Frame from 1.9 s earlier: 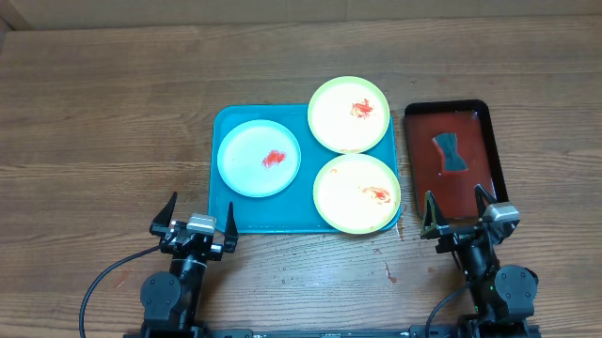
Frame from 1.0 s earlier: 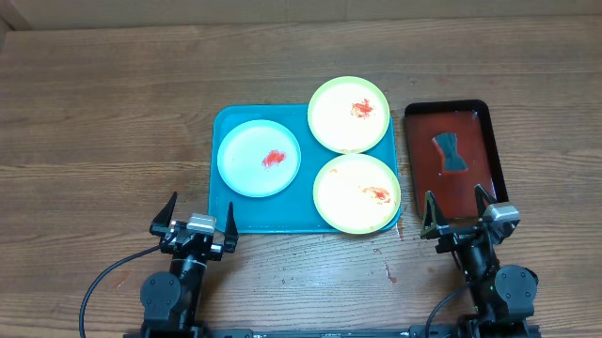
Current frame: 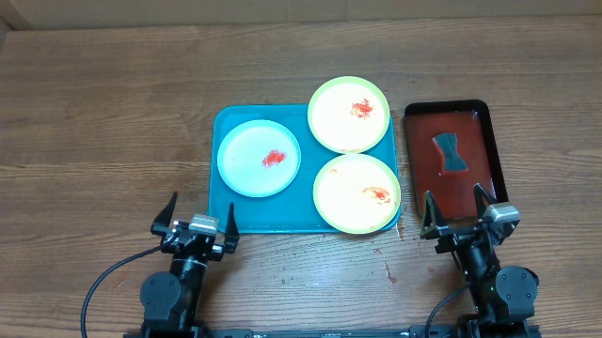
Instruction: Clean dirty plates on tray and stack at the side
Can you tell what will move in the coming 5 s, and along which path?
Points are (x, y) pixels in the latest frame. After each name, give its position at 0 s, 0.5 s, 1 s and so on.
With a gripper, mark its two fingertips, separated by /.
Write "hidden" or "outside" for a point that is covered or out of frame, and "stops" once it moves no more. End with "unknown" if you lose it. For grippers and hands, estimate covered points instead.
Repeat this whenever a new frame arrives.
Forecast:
green and pink sponge: (450, 152) (450, 152) (450, 152) (450, 152) (450, 152) (450, 151) (450, 151) (445, 143) (397, 134) (349, 126) (331, 123)
robot's left gripper: (180, 193)/(231, 204) (192, 191)/(243, 213) (200, 170)/(247, 191) (218, 166)/(259, 170) (216, 141)/(241, 140) (202, 126)/(233, 124) (203, 127)/(232, 123) (217, 125)/(217, 125) (197, 128)/(235, 122) (212, 140)/(235, 136) (214, 150)/(233, 149)
robot's right gripper: (424, 194)/(471, 186) (427, 191)/(476, 182) (429, 154)/(479, 152) (432, 134)/(481, 140) (444, 145)/(473, 146) (444, 146)/(459, 145) (450, 152)/(450, 152) (453, 132)/(453, 132) (422, 119)/(422, 119) (340, 116)/(340, 116) (334, 119)/(334, 119)

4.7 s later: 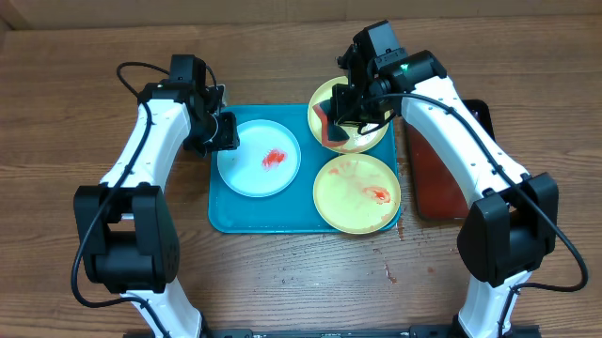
light blue plate: (259, 158) (259, 158) (259, 158) (259, 158) (260, 158) (263, 158) (269, 157) (275, 157) stops
green and pink sponge: (330, 123) (332, 123) (333, 123) (334, 124) (336, 124) (331, 126) (319, 133) (306, 139) (300, 146) (302, 153) (279, 164)
robot's left gripper: (220, 145)/(238, 143) (218, 158)/(233, 157) (216, 162)/(227, 161) (218, 164)/(229, 162) (216, 163)/(225, 162) (218, 167)/(226, 166) (225, 164)/(225, 164) (236, 162)/(237, 162) (241, 164)/(241, 164) stops
robot's right gripper: (331, 120)/(331, 120) (334, 119)/(334, 119) (334, 120)/(334, 120) (334, 120)/(334, 120) (336, 121)/(336, 121) (336, 120)/(336, 120) (335, 117)/(335, 117) (309, 131)/(309, 131) (303, 142)/(303, 142) (299, 148)/(299, 148) (266, 166)/(266, 166)

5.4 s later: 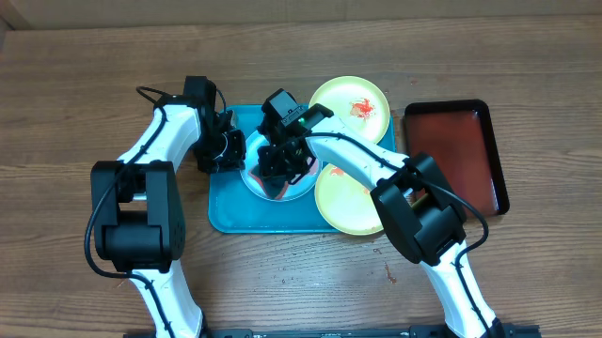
light blue plate: (280, 162) (275, 159) (271, 153) (266, 152) (272, 156) (278, 154) (275, 147) (270, 153) (270, 155) (248, 138) (239, 137)
green and pink sponge: (271, 179) (302, 153) (291, 143) (264, 148) (257, 172) (294, 164) (292, 138) (274, 153) (293, 145) (341, 106) (351, 102)
robot's left gripper: (243, 167)/(243, 167) (236, 166)/(237, 165) (234, 166)/(234, 166) (231, 166)/(231, 166) (233, 166)/(233, 166) (239, 164)/(239, 164) (237, 164)/(237, 164) (233, 164)/(233, 164) (232, 161)/(232, 161) (205, 141)/(205, 141) (201, 135)/(201, 135)
robot's right gripper: (266, 182)/(267, 182) (306, 150)/(306, 150) (287, 139)/(287, 139) (258, 149)/(258, 149) (254, 178)/(254, 178) (297, 160)/(297, 160) (290, 133)/(290, 133) (267, 156)/(267, 156) (292, 136)/(293, 136) (340, 103)/(340, 103) (349, 99)/(349, 99)

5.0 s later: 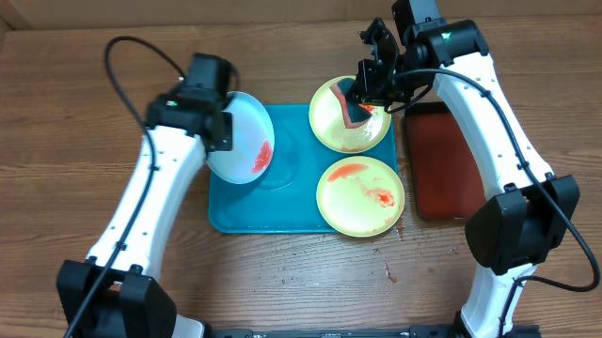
light blue plate: (239, 137) (233, 125) (232, 119) (231, 115) (233, 106) (236, 95) (240, 111) (202, 125) (181, 138) (160, 150) (156, 152)
green and pink sponge: (351, 102) (353, 102) (356, 105) (358, 108) (360, 109) (360, 110) (362, 112) (363, 114) stops
robot's left gripper: (201, 135)/(201, 135) (203, 133)/(204, 133) (217, 129)/(217, 129) (210, 125)/(210, 125) (209, 117)/(209, 117) (210, 90)/(210, 90) (227, 119)/(227, 119) (154, 133)/(155, 133) (119, 164)/(119, 164) (116, 175)/(123, 169) (113, 148)/(130, 137)
robot's right gripper: (349, 99)/(349, 99) (351, 99)/(351, 99) (352, 100)/(352, 100) (356, 105)/(356, 105) (357, 106)/(357, 106) (358, 107)/(358, 107) (360, 109)/(360, 109) stops

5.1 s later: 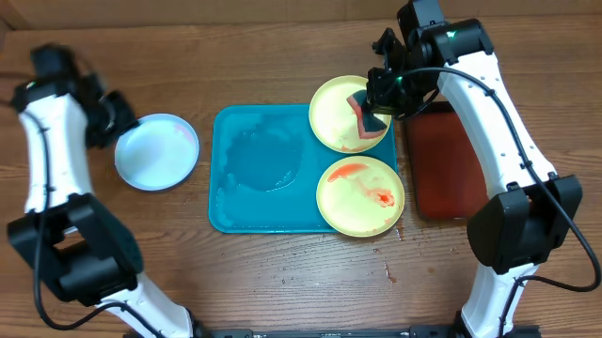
yellow plate: (350, 114) (350, 114) (350, 114) (351, 113) (346, 110) (311, 109) (298, 125) (285, 141) (279, 147) stops
green and pink sponge: (367, 115) (430, 106) (438, 107) (438, 107) (435, 106) (415, 105) (372, 118) (330, 132) (309, 139) stops
robot's left gripper: (130, 129)/(148, 118) (271, 88)/(297, 83) (298, 122)/(317, 117) (305, 121)/(319, 117) (314, 116)/(314, 116) (262, 119)/(262, 119) (250, 148)/(250, 148) (241, 149)/(241, 149) (241, 149)/(241, 149) (237, 149)/(237, 149) (236, 150)/(236, 150)
robot's right gripper: (366, 110)/(366, 110) (429, 102)/(429, 102) (437, 102)/(437, 102) (437, 102)/(437, 102) (436, 102)/(436, 102) (404, 93)/(404, 93) (335, 117)/(335, 117) (311, 123)/(311, 123) (308, 133)/(308, 133) (296, 139)/(296, 139) (273, 155)/(274, 155)

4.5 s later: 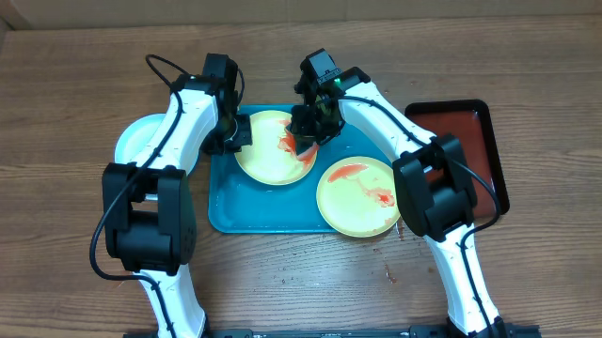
yellow plate: (276, 147) (278, 147) (281, 146) (281, 146) (279, 148) (277, 150) (279, 139) (270, 133) (273, 140) (278, 146) (266, 136)
green and pink sponge: (303, 142) (305, 141) (308, 141) (303, 145) (288, 157) (273, 168) (296, 145) (290, 134) (287, 143) (300, 140) (356, 94)
robot's left gripper: (237, 149)/(237, 149) (236, 150)/(236, 150) (242, 152)/(242, 152) (240, 151)/(240, 151) (235, 152)/(235, 152) (238, 152)/(238, 152) (242, 151)/(242, 151) (234, 151)/(234, 151) (233, 152)/(233, 152) (240, 149)/(240, 149) (226, 133)/(226, 133)
robot's right gripper: (296, 139)/(296, 139) (273, 155)/(274, 155) (305, 150)/(305, 150) (296, 134)/(296, 134) (268, 142)/(268, 142) (271, 167)/(271, 167) (304, 140)/(304, 140) (287, 130)/(288, 130) (265, 153)/(265, 153) (295, 136)/(295, 136) (357, 90)/(357, 90)

